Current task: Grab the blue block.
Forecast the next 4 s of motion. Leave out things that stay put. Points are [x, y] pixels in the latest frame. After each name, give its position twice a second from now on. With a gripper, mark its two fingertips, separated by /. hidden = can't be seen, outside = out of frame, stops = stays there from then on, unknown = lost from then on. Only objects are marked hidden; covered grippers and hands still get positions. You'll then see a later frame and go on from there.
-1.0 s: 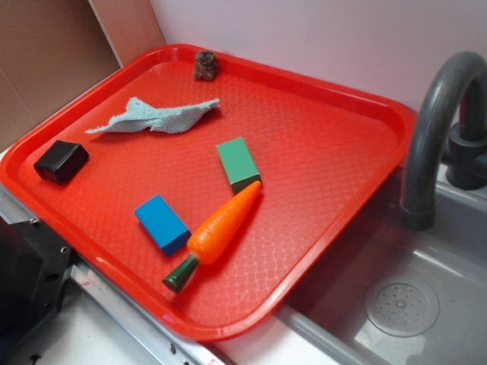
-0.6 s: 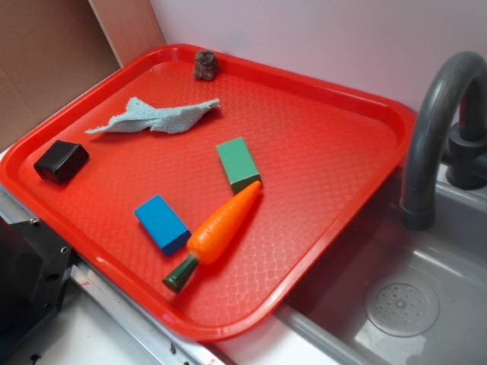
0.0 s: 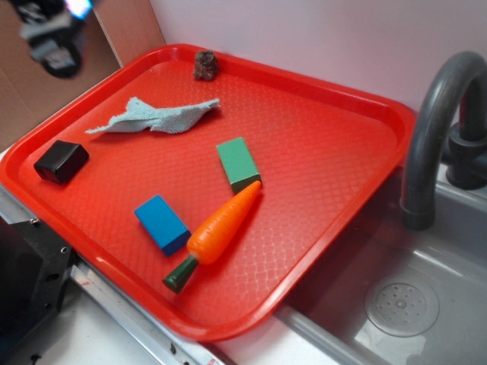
blue block: [163, 225] [163, 225] [163, 225] [163, 225] [163, 225] [166, 223] [173, 203] [162, 168] [122, 61]
robot's right gripper: [86, 20]/[79, 61] [143, 69]/[93, 122] [143, 131]/[72, 168] [190, 181]/[127, 216] [194, 213]/[135, 248] [204, 218]/[152, 256] [209, 229]/[169, 260] [185, 196]/[154, 230] [135, 49]/[130, 88]

